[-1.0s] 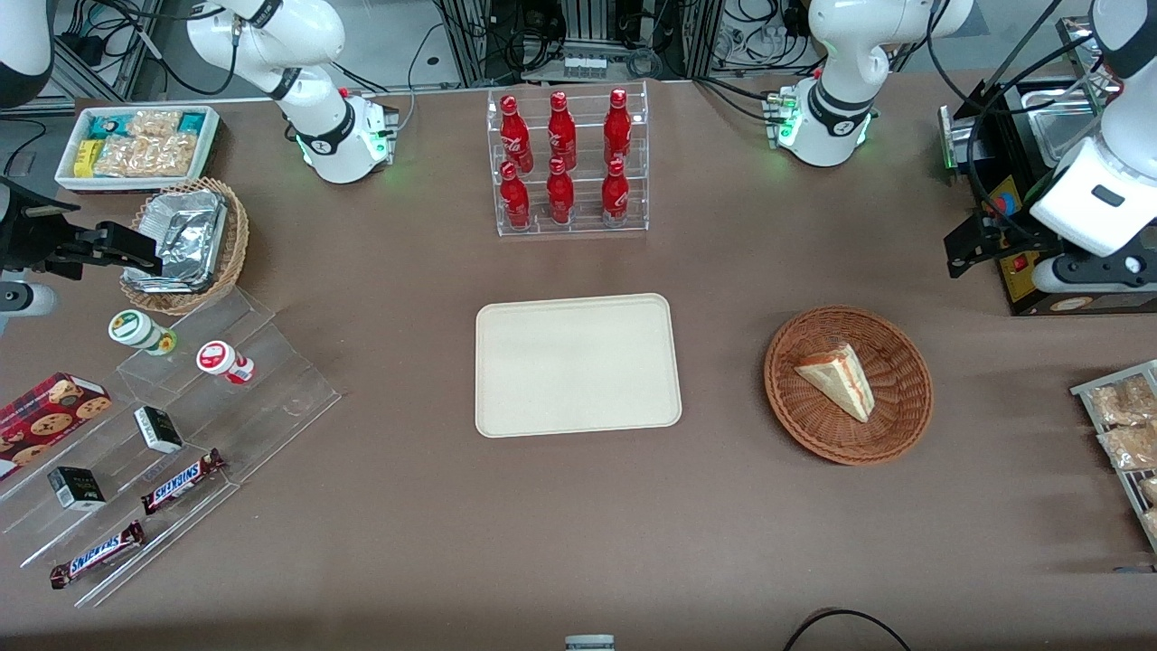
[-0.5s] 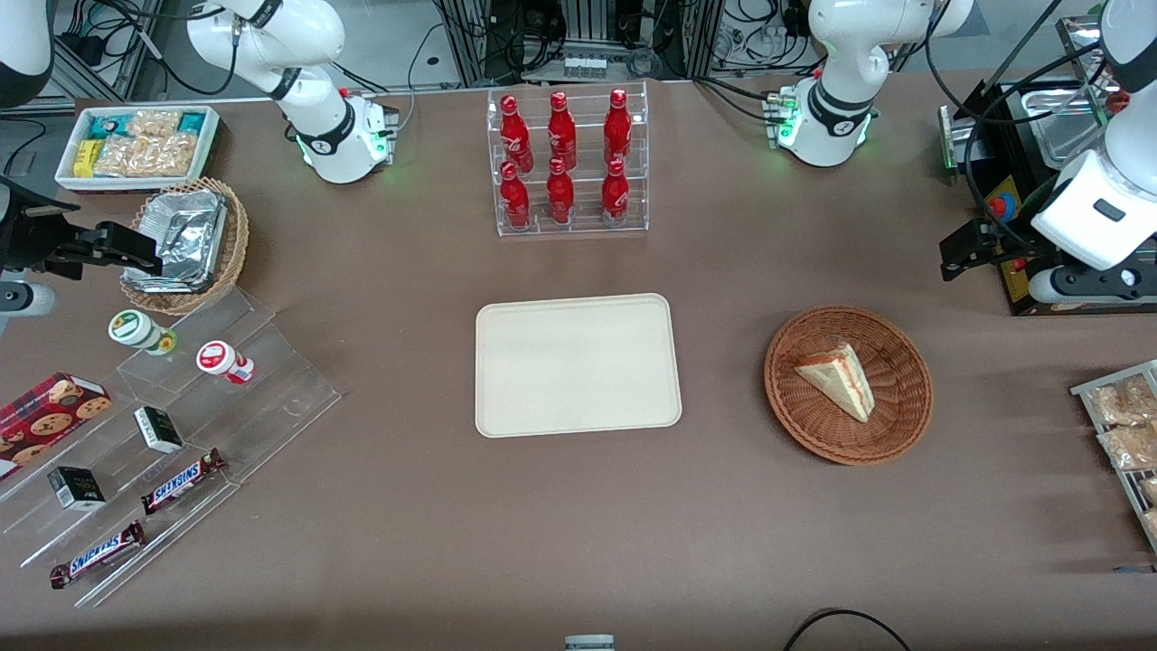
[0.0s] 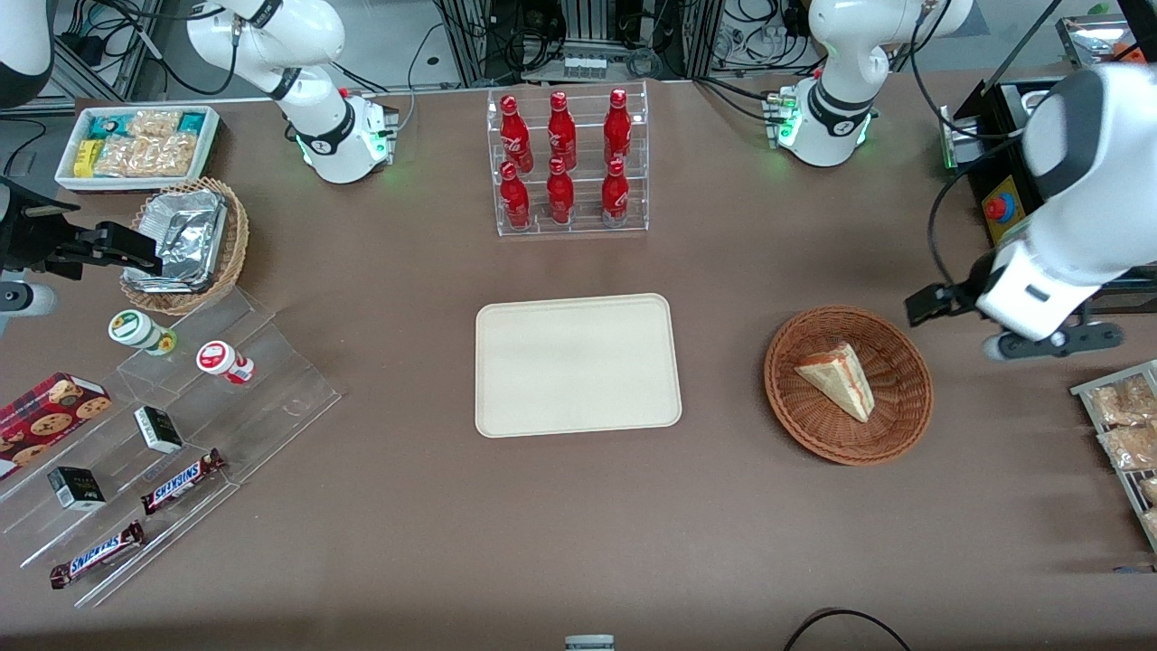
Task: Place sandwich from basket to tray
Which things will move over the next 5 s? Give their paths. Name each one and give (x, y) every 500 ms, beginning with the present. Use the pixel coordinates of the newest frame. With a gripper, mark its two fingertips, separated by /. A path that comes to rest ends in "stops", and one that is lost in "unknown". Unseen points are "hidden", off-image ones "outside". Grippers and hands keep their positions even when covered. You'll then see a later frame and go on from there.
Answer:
triangular sandwich: (839, 382) (839, 382) (839, 382) (839, 382) (776, 373) (695, 363) (614, 352) (590, 355) (576, 359) stops
gripper: (913, 320)/(978, 312) (854, 363)/(900, 340) (837, 368)/(876, 343) (820, 379)/(854, 356) (832, 371)/(845, 363) (780, 334)/(790, 331) (613, 314)/(621, 314) (566, 329)/(574, 329) (557, 338)/(579, 338) (609, 330)/(668, 320) (797, 281)/(871, 276)

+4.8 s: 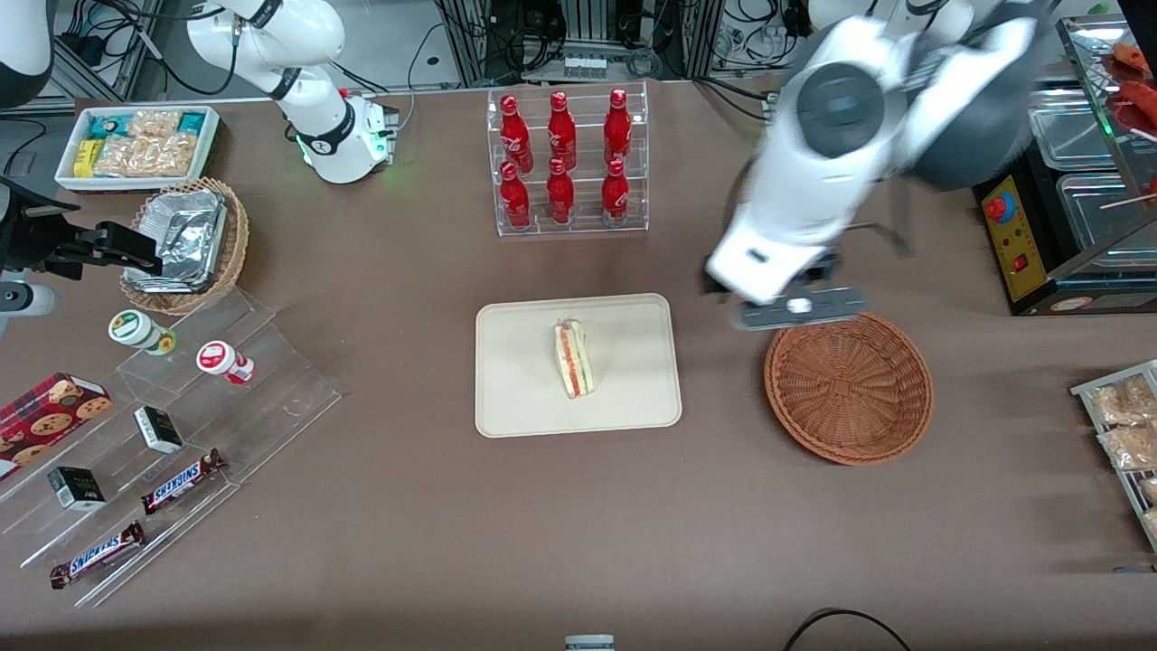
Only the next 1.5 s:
gripper: (725, 297)/(794, 288) (903, 246)/(981, 247) (955, 228)/(1035, 231) (977, 244)/(1060, 248)

